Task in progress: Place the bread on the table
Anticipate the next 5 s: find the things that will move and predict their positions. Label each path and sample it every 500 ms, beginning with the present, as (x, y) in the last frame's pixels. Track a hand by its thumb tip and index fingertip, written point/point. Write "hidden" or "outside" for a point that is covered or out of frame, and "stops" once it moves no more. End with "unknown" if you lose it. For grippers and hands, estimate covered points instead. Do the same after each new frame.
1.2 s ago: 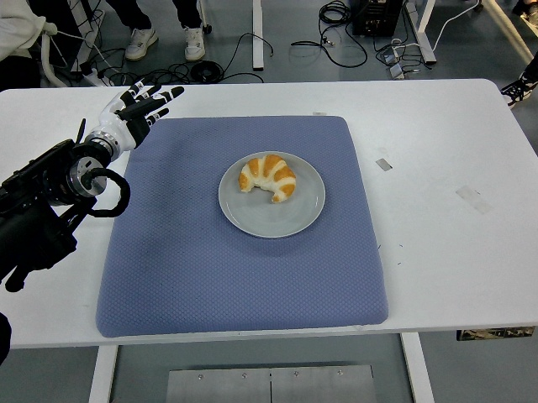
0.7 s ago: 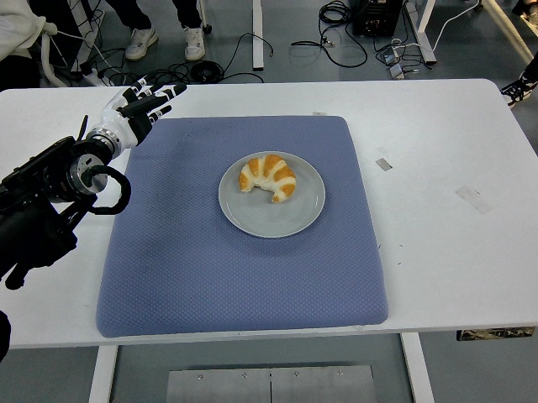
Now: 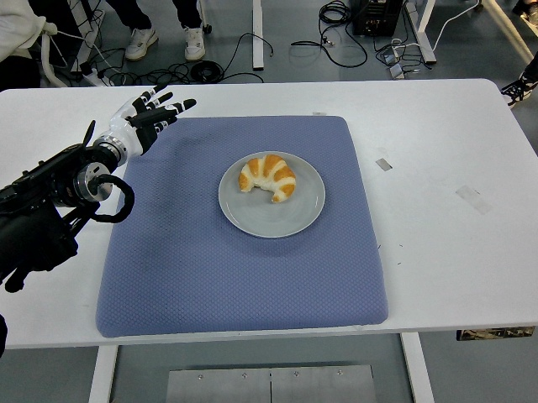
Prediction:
black and white robot hand: (195, 102)/(165, 85) (192, 92)/(157, 77) (197, 72)/(166, 54) (234, 87)/(215, 40) (266, 145)/(276, 72) (267, 173)/(288, 100) (258, 187)/(283, 121) (249, 193)/(277, 132) (267, 206)/(297, 146) (264, 205)/(291, 160) (263, 190)/(284, 158)

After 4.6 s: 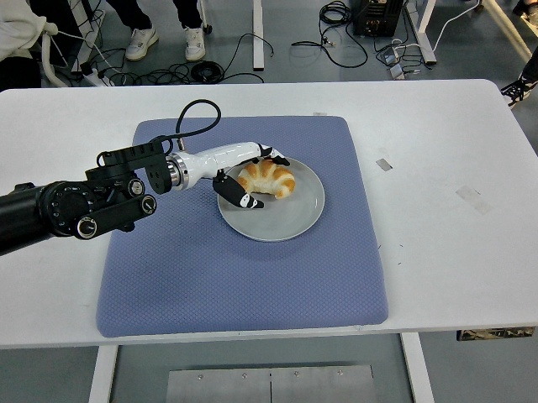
golden striped croissant: (266, 178) (262, 168) (231, 158) (187, 156) (180, 159) (183, 162) (185, 166) stops
black and white robot hand: (263, 205)/(289, 164) (263, 186)/(283, 157) (235, 170)/(251, 148) (193, 168)/(206, 146) (186, 171)/(199, 148) (186, 164)/(200, 127) (185, 147)/(186, 89) (179, 113)/(169, 48) (165, 80)/(139, 23) (145, 52)/(111, 10) (131, 32)/(100, 4)

